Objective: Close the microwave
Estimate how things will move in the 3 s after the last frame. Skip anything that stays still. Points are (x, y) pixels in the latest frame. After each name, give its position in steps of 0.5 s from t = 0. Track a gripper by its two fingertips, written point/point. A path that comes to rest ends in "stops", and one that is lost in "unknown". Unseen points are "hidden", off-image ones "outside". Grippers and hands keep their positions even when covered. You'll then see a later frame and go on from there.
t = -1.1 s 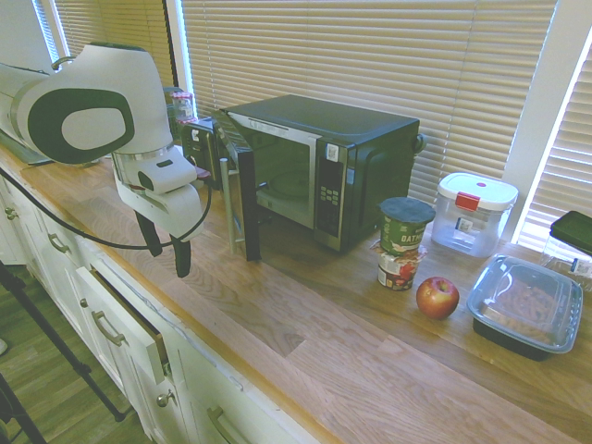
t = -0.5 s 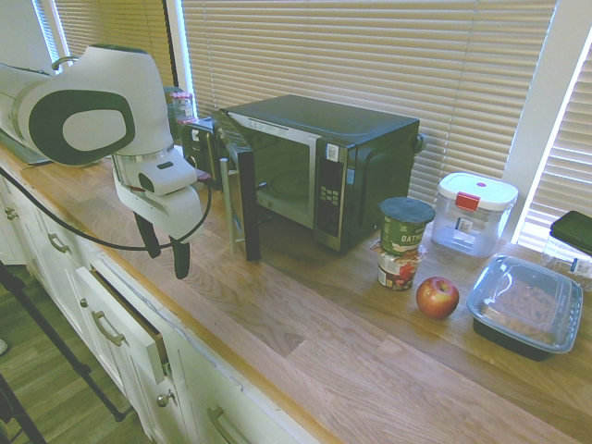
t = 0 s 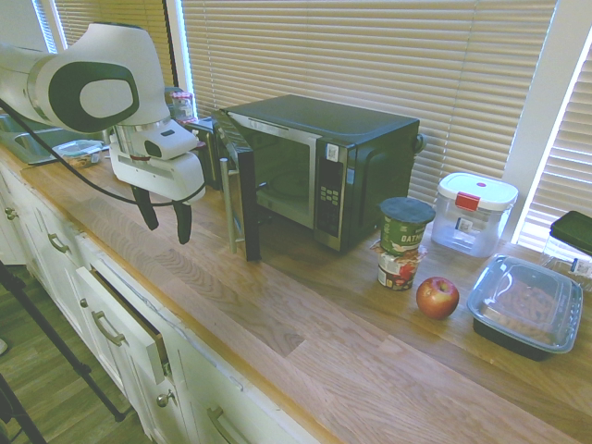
gripper: (186, 236)/(158, 224) (202, 197)/(177, 189) (245, 180)/(224, 171) (278, 173)/(258, 165) (284, 173)/(263, 164) (259, 180)/(235, 166) (220, 250)/(195, 231)

